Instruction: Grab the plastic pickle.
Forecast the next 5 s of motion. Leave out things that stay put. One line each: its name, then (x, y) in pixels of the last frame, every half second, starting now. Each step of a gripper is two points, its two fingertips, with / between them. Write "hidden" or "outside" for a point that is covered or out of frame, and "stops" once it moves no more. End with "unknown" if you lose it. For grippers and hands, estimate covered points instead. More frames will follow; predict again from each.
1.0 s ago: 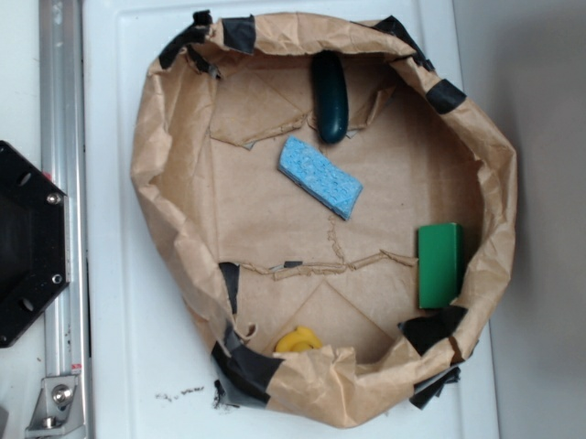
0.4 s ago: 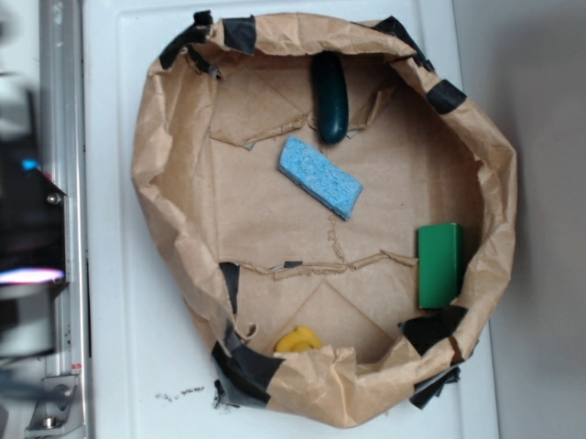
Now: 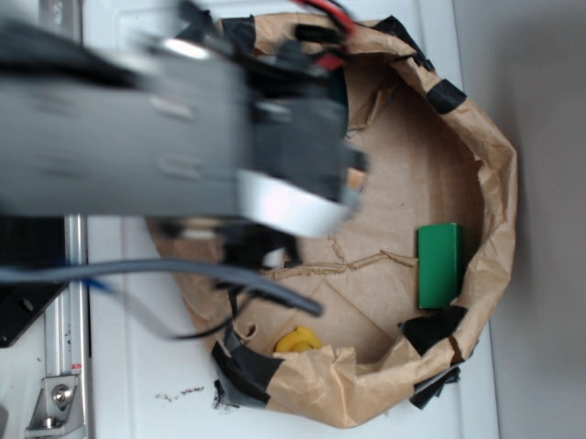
dark green plastic pickle: (330, 97) (330, 97) (330, 97) (348, 119) (360, 145) (347, 154) (347, 154) (349, 152) (361, 146) (364, 146) (367, 145)
blue sponge: hidden hidden (320, 177) (323, 182) (327, 187) (328, 189) (330, 190) (332, 190) (343, 187) (346, 186) (349, 186)
black robot gripper: (273, 240)/(316, 78) (277, 191)/(336, 69) (280, 143)/(355, 60) (291, 144)/(369, 65) (297, 151)/(375, 74) (292, 159)/(368, 78) (287, 165)/(361, 82) (302, 180)/(371, 98) (319, 178)/(386, 96) (322, 179)/(389, 99) (326, 179)/(392, 102)

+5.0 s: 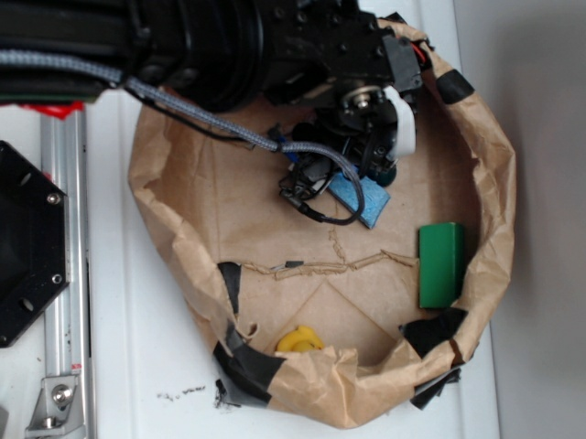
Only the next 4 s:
dark green plastic pickle: (367, 145) (345, 196) (339, 243) (342, 198) hidden (344, 183) (344, 183) (345, 179) (342, 171)
blue sponge: (349, 186) (325, 235) (301, 250) (301, 244) (299, 242) (299, 242) (291, 243) (277, 245) (277, 245)
black robot gripper: (326, 179)/(392, 102) (297, 230)/(369, 156) (271, 285)/(355, 209) (280, 255)/(361, 170) (296, 223)/(360, 136) (312, 197)/(351, 112) (328, 208)/(348, 132) (336, 215)/(351, 148) (331, 201)/(348, 146)

